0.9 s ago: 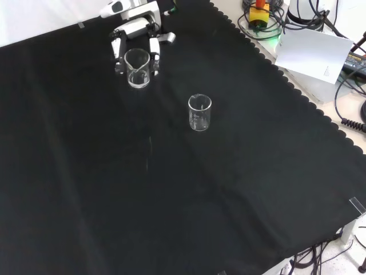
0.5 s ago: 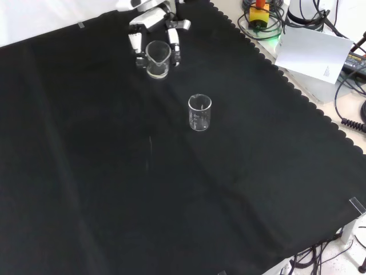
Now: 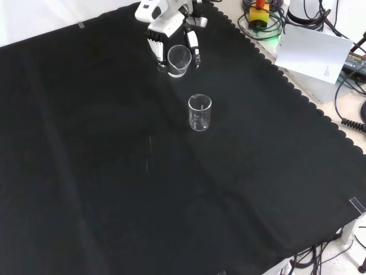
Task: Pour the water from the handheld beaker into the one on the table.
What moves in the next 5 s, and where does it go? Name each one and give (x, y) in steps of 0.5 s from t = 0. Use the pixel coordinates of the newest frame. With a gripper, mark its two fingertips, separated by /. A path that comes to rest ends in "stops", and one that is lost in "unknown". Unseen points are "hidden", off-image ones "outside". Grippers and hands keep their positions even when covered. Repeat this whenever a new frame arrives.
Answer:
clear glass beaker: (178, 61) (186, 68) (191, 74) (194, 77) (196, 79) (197, 79) (197, 80) stops
robot gripper: (163, 71)/(196, 66) (171, 80)/(203, 74) (175, 87)/(207, 79) (179, 92)/(211, 82) (181, 94)/(213, 83) (182, 95)/(214, 84) stops

